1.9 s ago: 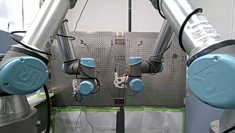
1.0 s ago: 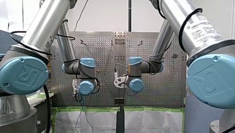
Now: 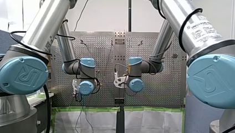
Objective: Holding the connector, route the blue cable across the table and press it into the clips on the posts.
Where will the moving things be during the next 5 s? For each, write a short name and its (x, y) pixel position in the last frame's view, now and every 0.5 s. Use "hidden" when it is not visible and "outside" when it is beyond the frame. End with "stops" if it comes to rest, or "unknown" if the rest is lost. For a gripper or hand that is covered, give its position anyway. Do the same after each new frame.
robot's left gripper: (96, 80) (96, 80) (96, 80) (96, 80) (96, 80) (96, 80) (96, 81) (96, 81) (96, 81) (94, 81) (89, 74)
robot's right gripper: (126, 79) (126, 79) (126, 79) (126, 79) (126, 79) (126, 79) (126, 79) (126, 79) (125, 90) (126, 91) (120, 77)

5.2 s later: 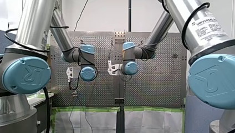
thin blue cable: (81, 107) (80, 102) (79, 98) (78, 96) (77, 94) stops
robot's left gripper: (87, 70) (86, 61) (82, 52) (80, 46) (77, 45) (74, 43) (74, 41) (74, 40) (74, 42) (75, 44) (74, 47)
robot's right gripper: (118, 71) (113, 57) (109, 53) (106, 47) (104, 43) (101, 44) (100, 40) (99, 38) (98, 42) (100, 41) (100, 41)

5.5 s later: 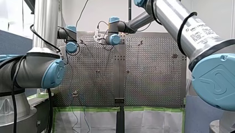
robot's left gripper: (74, 48) (73, 47) (75, 47) (80, 40) (86, 39) (89, 40) (90, 44) (89, 44) (88, 48) (86, 54) (86, 60)
robot's right gripper: (100, 41) (102, 43) (102, 43) (104, 44) (104, 44) (105, 44) (105, 44) (105, 44) (105, 47) (106, 55) (107, 62)

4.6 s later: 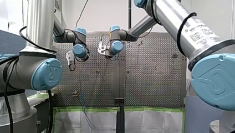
thin blue cable: (81, 93) (81, 92) (79, 91) (81, 88) (83, 86) (84, 84) (85, 82) (86, 80) (86, 79) stops
robot's left gripper: (86, 56) (87, 61) (88, 67) (89, 73) (90, 74) (90, 70) (90, 72) (89, 73) (89, 72) (90, 69) (94, 69)
robot's right gripper: (107, 56) (107, 63) (108, 68) (109, 72) (112, 72) (114, 72) (117, 70) (118, 69) (119, 69) (119, 71) (120, 71)

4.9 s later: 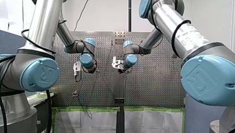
thin blue cable: (86, 78) (87, 77) (87, 77) (87, 77) (87, 77) (88, 77) (88, 76) (88, 74) (88, 72) (88, 70) (88, 69)
robot's left gripper: (93, 69) (103, 69) (105, 71) (107, 70) (107, 72) (107, 71) (107, 70) (107, 62) (107, 53) (105, 44) (106, 41)
robot's right gripper: (120, 71) (121, 71) (121, 71) (121, 71) (121, 71) (122, 71) (122, 70) (122, 61) (124, 52) (125, 41) (124, 42)

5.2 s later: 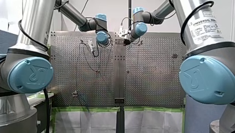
robot's left gripper: (106, 41) (105, 43) (104, 43) (103, 43) (103, 45) (105, 46) (106, 43) (111, 39) (117, 40) (118, 39) (119, 42)
robot's right gripper: (124, 43) (124, 41) (128, 43) (129, 44) (131, 44) (132, 41) stops

